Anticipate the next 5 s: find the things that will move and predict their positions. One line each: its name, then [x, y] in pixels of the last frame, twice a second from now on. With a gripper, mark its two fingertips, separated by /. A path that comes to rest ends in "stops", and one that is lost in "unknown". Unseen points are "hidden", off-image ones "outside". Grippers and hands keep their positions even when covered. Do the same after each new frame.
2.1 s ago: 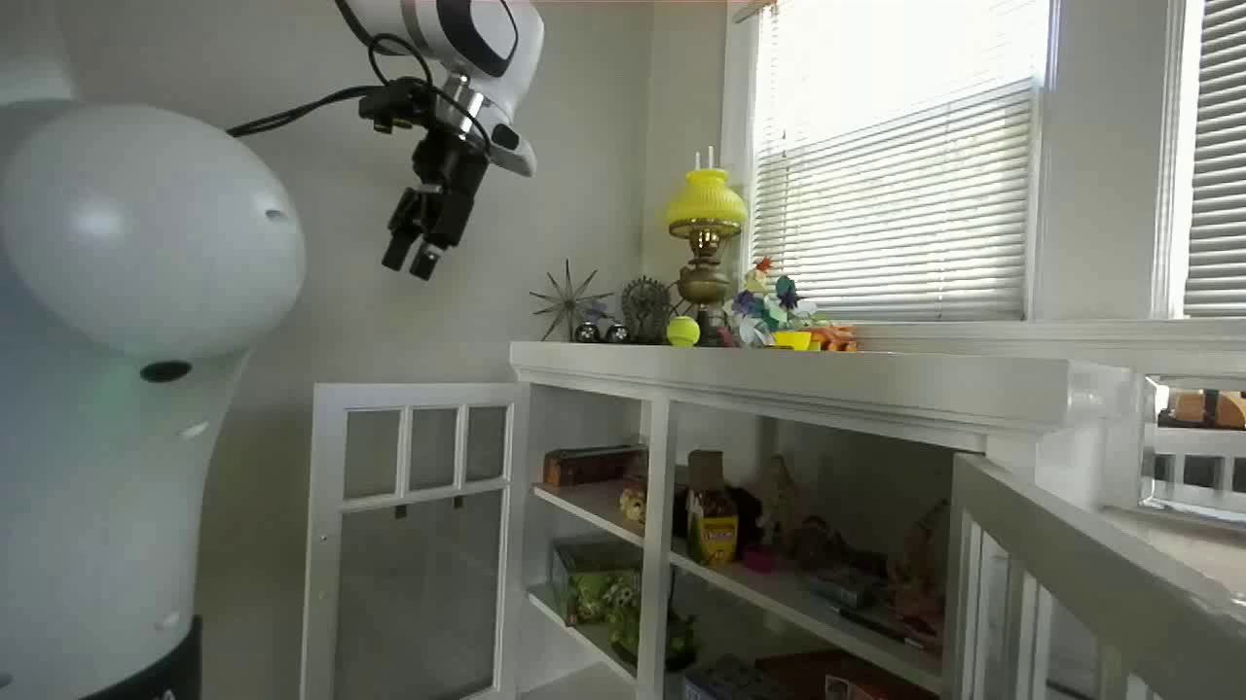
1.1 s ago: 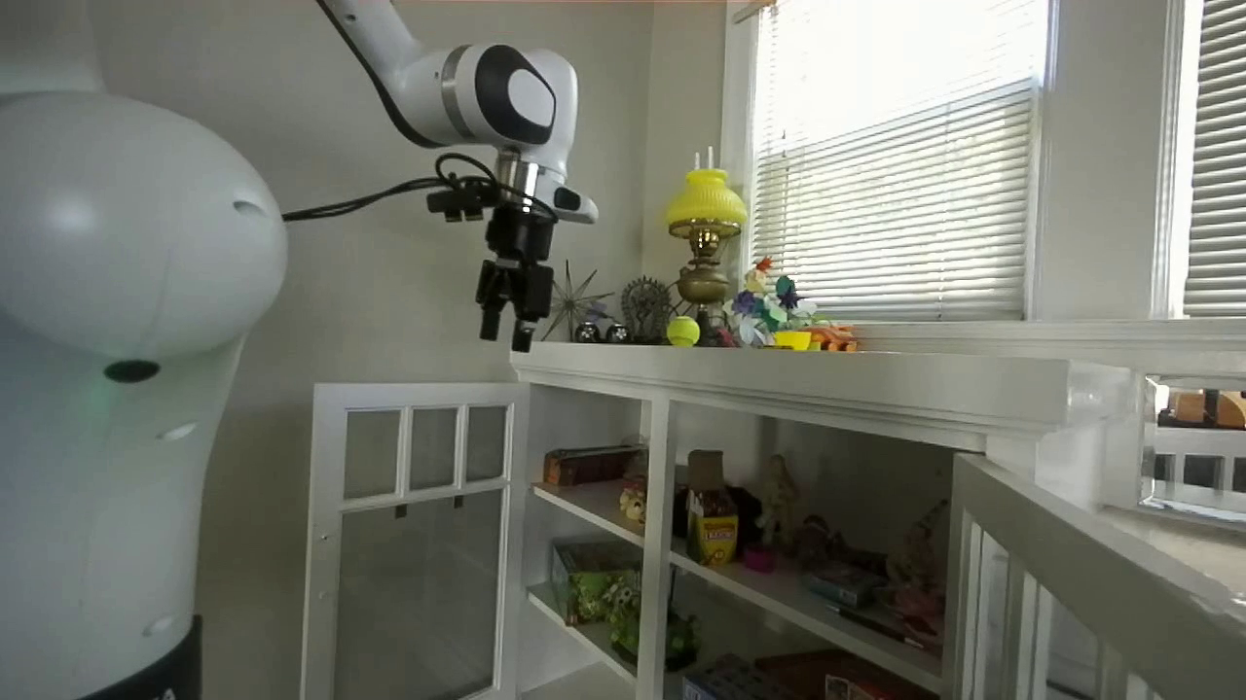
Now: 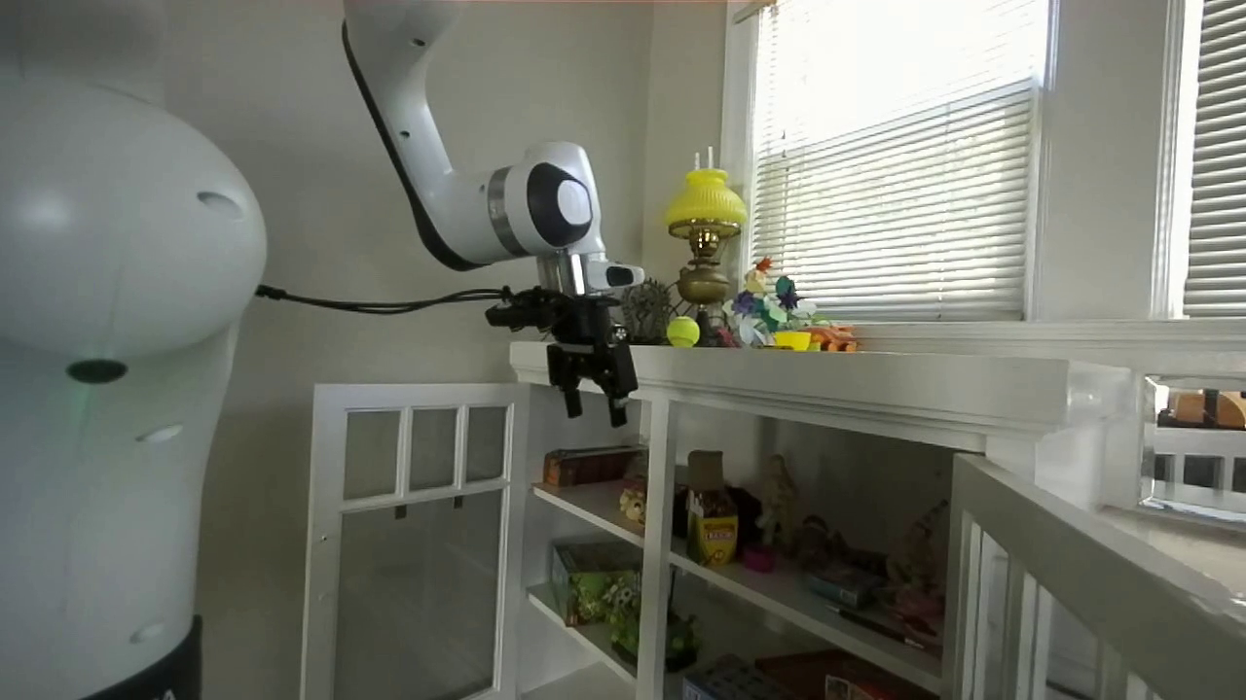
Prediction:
gripper: [619, 423]/[578, 415] [658, 452]/[616, 438] [720, 458]/[670, 447] [755, 438]/[703, 435] [755, 438]/[703, 436] [750, 456]/[698, 453] [738, 480]/[687, 473] [736, 497]/[687, 490] [740, 497]/[691, 490] [745, 499]/[697, 491] [734, 498]/[686, 490]

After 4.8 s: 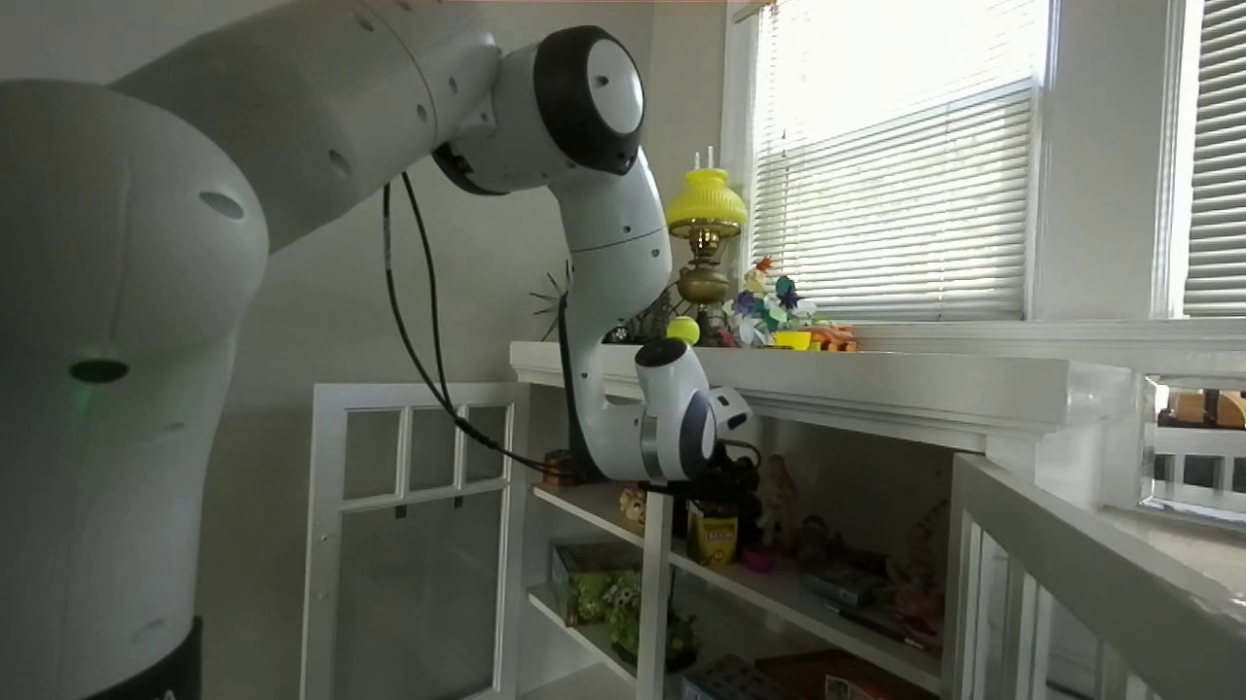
gripper: [739, 496]/[692, 488] [730, 506]/[684, 498] [727, 507]/[700, 502] [730, 504]/[711, 500] [725, 505]/[707, 502] [725, 508]/[707, 505] [723, 512]/[707, 509] [720, 509]/[708, 507] [715, 508]/[711, 508] [717, 505]/[714, 505] [718, 490]/[715, 490]

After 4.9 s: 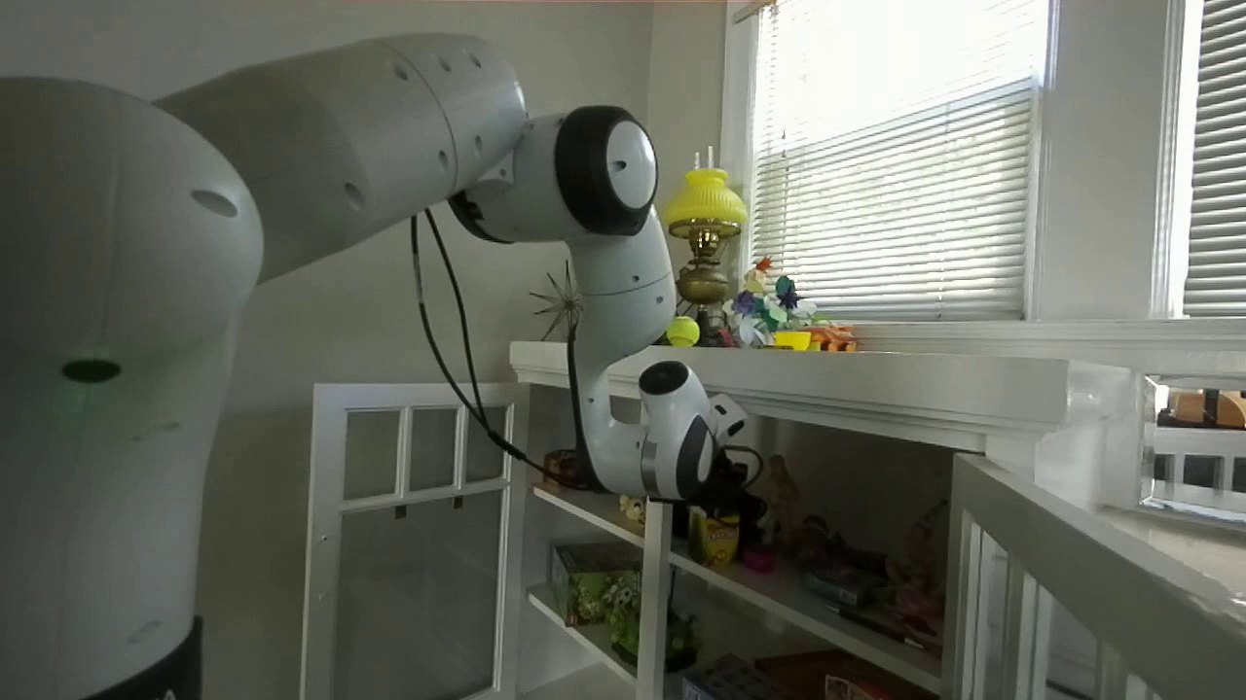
dark colored pencil: hidden hidden hidden hidden hidden [706, 496] [696, 476] [681, 437] [672, 393] [672, 355] [678, 324]
dark colored pencil: hidden hidden hidden hidden hidden [712, 496] [701, 476] [687, 437] [678, 393] [678, 355] [684, 324]
gripper: [719, 492]/[715, 491] [712, 478]/[709, 478] [707, 466]/[703, 466] [702, 456]/[699, 456] [704, 449]/[700, 449] [696, 451]/[693, 452] [685, 446]/[681, 447] [669, 410]/[666, 411] [669, 366]/[666, 367] [669, 330]/[666, 331] [680, 300]/[677, 301]

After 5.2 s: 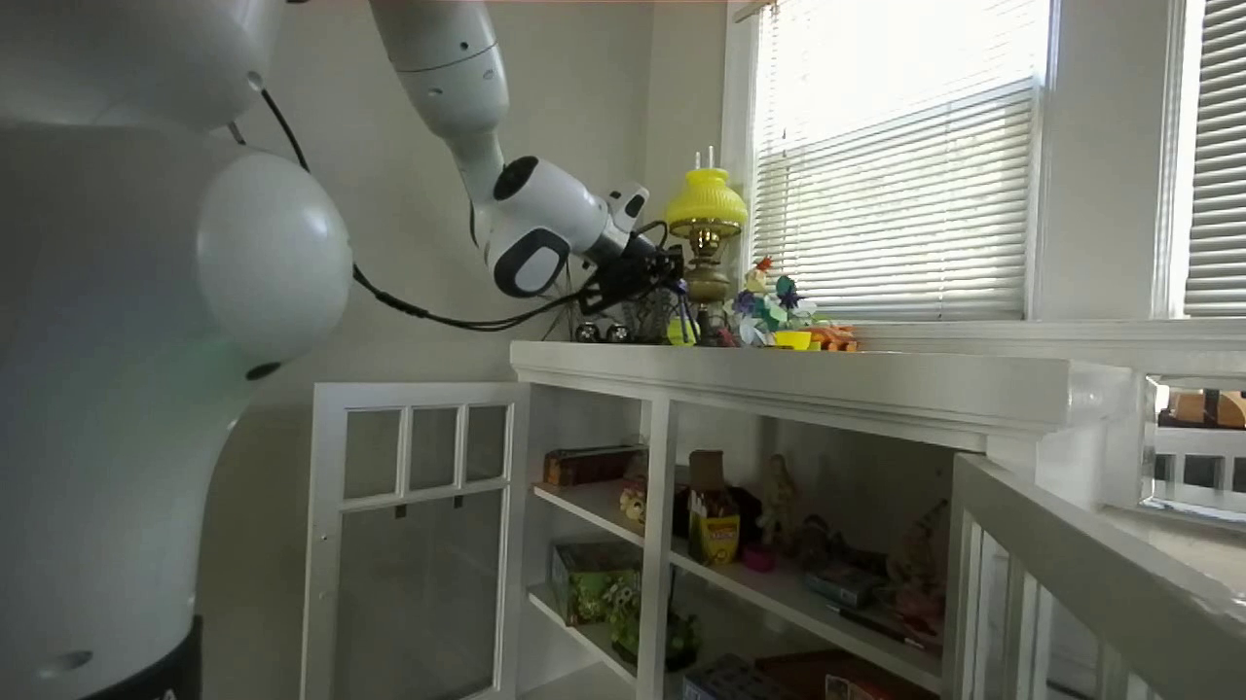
dark colored pencil: [681, 313] [709, 299] [738, 321] [740, 324] [740, 346] hidden hidden hidden hidden hidden hidden
dark colored pencil: [687, 313] [716, 297] [746, 319] [747, 323] [751, 346] hidden hidden hidden hidden hidden hidden
gripper: [683, 287]/[680, 288] [705, 264]/[702, 265] [735, 295]/[732, 296] [738, 305]/[732, 310] [740, 295]/[716, 313] [732, 292]/[696, 315] [707, 305]/[671, 328] [660, 327]/[622, 349] [675, 361]/[632, 374] [692, 408]/[648, 416] [702, 442]/[656, 447]

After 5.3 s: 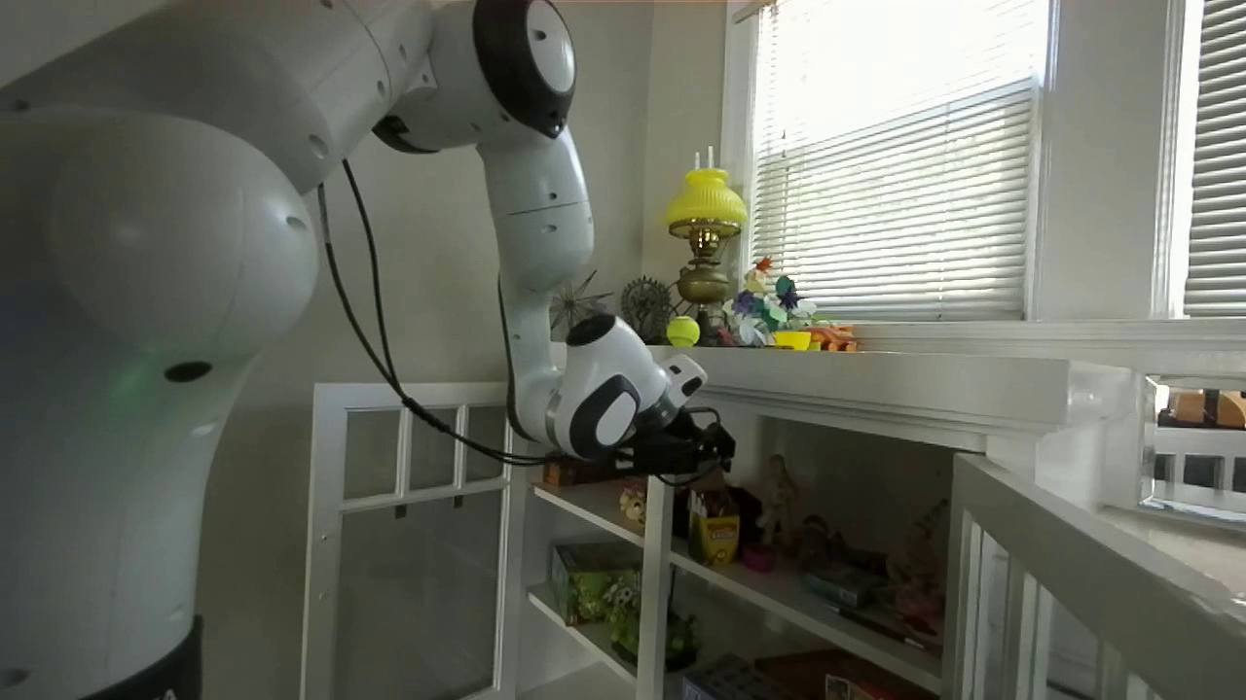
gripper: [722, 465]/[675, 468] [744, 476]/[697, 478] [742, 479]/[695, 480] [742, 485]/[696, 483] [757, 493]/[712, 489] [751, 504]/[719, 500] [746, 508]/[724, 506] [742, 508]/[719, 505] [729, 508]/[724, 508] [728, 508]/[725, 508] [724, 493]/[721, 493]

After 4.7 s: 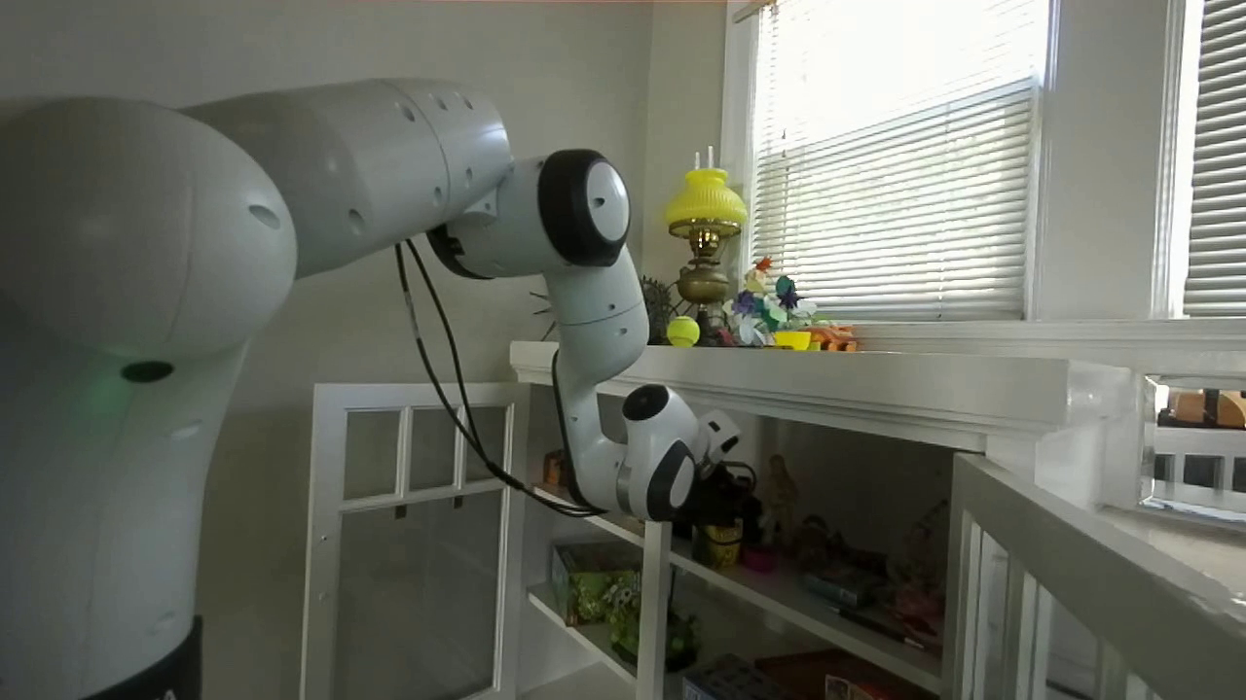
yellow-green colored pencil: hidden hidden hidden [721, 501] [698, 476] [666, 445] [641, 406] [635, 359] [643, 322] [675, 306] [718, 317]
gripper: [728, 503]/[725, 503] [721, 485]/[718, 485] [717, 469]/[714, 470] [706, 451]/[703, 452] [687, 440]/[684, 441] [650, 425]/[647, 427] [623, 381]/[621, 382] [616, 337]/[614, 339] [624, 297]/[622, 299] [656, 281]/[654, 283] [700, 288]/[698, 290]

